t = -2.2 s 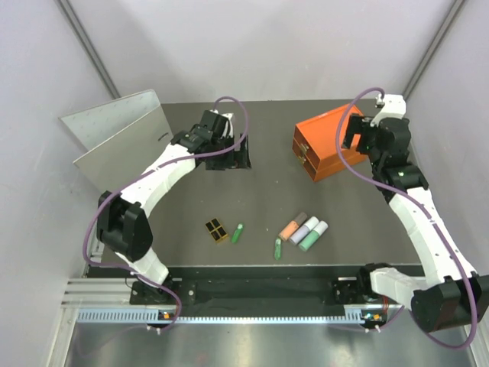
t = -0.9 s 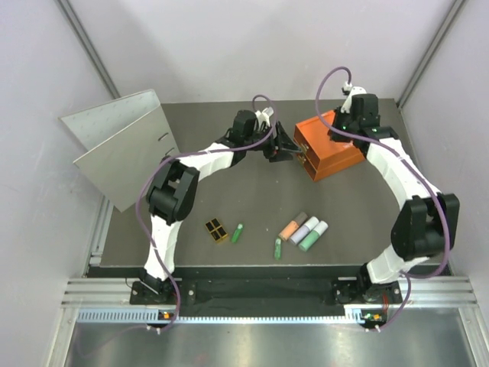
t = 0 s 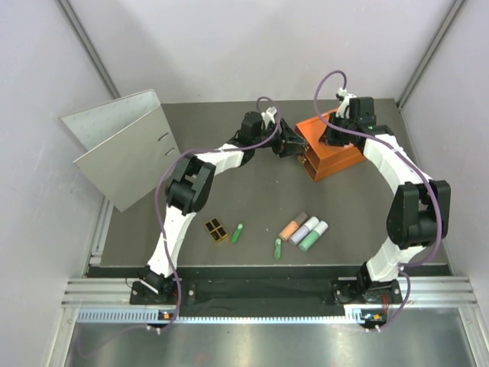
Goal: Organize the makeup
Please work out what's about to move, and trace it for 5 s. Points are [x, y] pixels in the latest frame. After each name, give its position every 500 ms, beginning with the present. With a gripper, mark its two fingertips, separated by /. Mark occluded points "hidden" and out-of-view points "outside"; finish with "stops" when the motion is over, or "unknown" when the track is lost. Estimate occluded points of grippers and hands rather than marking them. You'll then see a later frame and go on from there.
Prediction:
clear drawer with gold handle: [322, 141] [323, 140] [323, 140] [318, 143] [306, 149] [295, 155] [293, 157] stops
robot's left gripper: [302, 149]/[306, 142] [302, 148]/[307, 141] [305, 147]/[307, 143] [298, 150]/[300, 146] [283, 157]/[285, 154] [277, 164]/[279, 161] [272, 170]/[275, 167] [261, 175]/[274, 169] [252, 170]/[267, 167] [255, 186]/[270, 190] [268, 216]/[281, 225]

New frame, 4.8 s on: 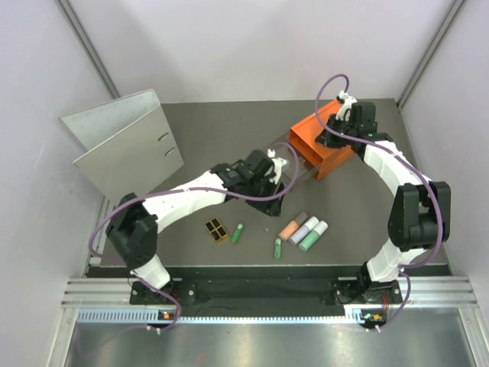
peach tube with gray cap: [293, 226] [293, 226] [292, 225] [291, 220] [290, 213] hidden [281, 158] [295, 157] [296, 158] [296, 160] [299, 163]
green bottle with white cap: [313, 236] [313, 236] [314, 237] [317, 239] [323, 244] [331, 251] [328, 248] stops
robot's left gripper: [265, 207]/[279, 215] [274, 219]/[287, 230] [282, 222]/[293, 231] [289, 223]/[295, 229] [285, 211]/[291, 216] [297, 173]/[305, 178] [279, 157]/[287, 159] [292, 157]/[300, 158] [296, 157]/[304, 157] [291, 160]/[301, 158] [288, 155]/[302, 152]

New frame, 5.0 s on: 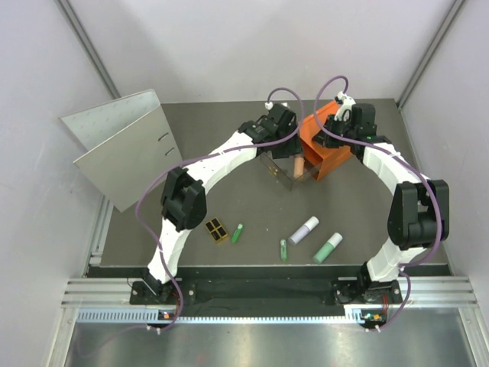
peach tube with gray cap: [299, 163] [287, 161] [283, 160] stops
lavender bottle with white cap: [304, 230] [304, 230] [304, 230] [304, 230] [306, 230] [303, 214] [303, 159] [300, 151] [299, 159] [296, 160] [300, 162]
robot's left gripper: [288, 155]/[302, 152] [300, 169]/[314, 177] [287, 212]/[298, 225] [293, 225]/[302, 238] [303, 231]/[306, 234] [300, 214]/[305, 220] [297, 158]/[304, 161] [297, 154]/[305, 153] [297, 161]/[304, 159] [292, 162]/[300, 160] [288, 155]/[298, 152]

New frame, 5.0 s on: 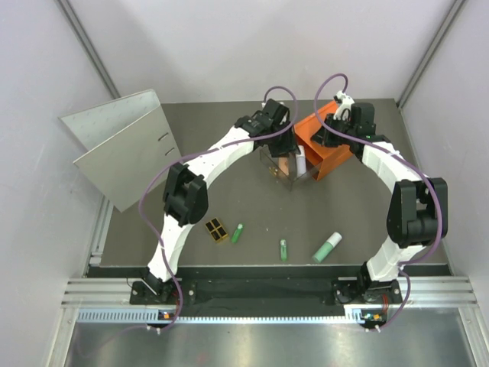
green bottle with white cap: [327, 248] [327, 248] [327, 248] [327, 248] [327, 248] [328, 248] [312, 243] [310, 210] [300, 170] [300, 154] [298, 157]
robot's left gripper: [288, 155]/[298, 152] [300, 147]/[313, 149] [312, 204]/[325, 220] [312, 229]/[323, 246] [328, 235]/[338, 250] [327, 246]/[330, 249] [310, 239]/[314, 245] [307, 202]/[313, 208] [295, 162]/[302, 162] [297, 154]/[304, 152] [295, 156]/[302, 154]

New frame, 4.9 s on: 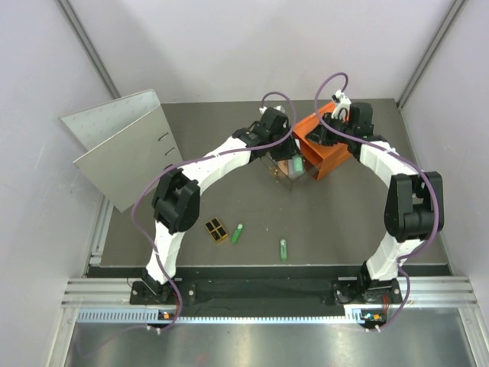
clear drawer with gold handle: [290, 158] [290, 158] [290, 158] [290, 158] [290, 158] [290, 158] [295, 156] [304, 150] [314, 142] stops
lavender bottle with white cap: [292, 162] [291, 163] [291, 163] [291, 163] [291, 163] [291, 163] [295, 160] [303, 154] hidden hidden hidden
robot's left gripper: [293, 156]/[300, 154] [293, 155]/[307, 151] [284, 133]/[302, 132] [255, 164]/[274, 171] [250, 176]/[272, 185] [257, 174]/[278, 185] [263, 171]/[283, 182] [275, 158]/[295, 169] [286, 150]/[306, 159] [291, 148]/[311, 157] [289, 160]/[305, 168]

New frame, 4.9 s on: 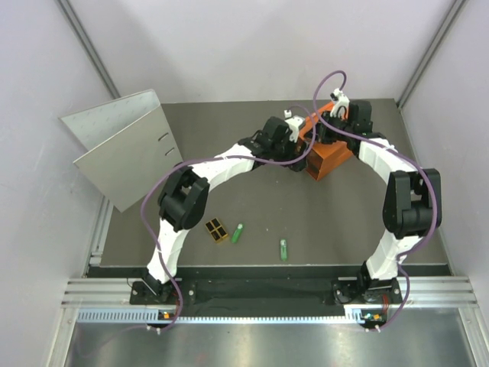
clear drawer with gold handle: [317, 151] [317, 151] [317, 151] [317, 151] [317, 151] [317, 151] [317, 151] [313, 155] [302, 162] [293, 167] [290, 169]
robot's left gripper: [288, 158]/[306, 166] [287, 170]/[303, 177] [291, 162]/[305, 169] [292, 162]/[305, 170] [295, 159]/[307, 166] [297, 161]/[305, 166] [297, 161]/[304, 166] [290, 163]/[298, 168] [278, 170]/[286, 175] [267, 176]/[273, 180] [254, 173]/[269, 182]

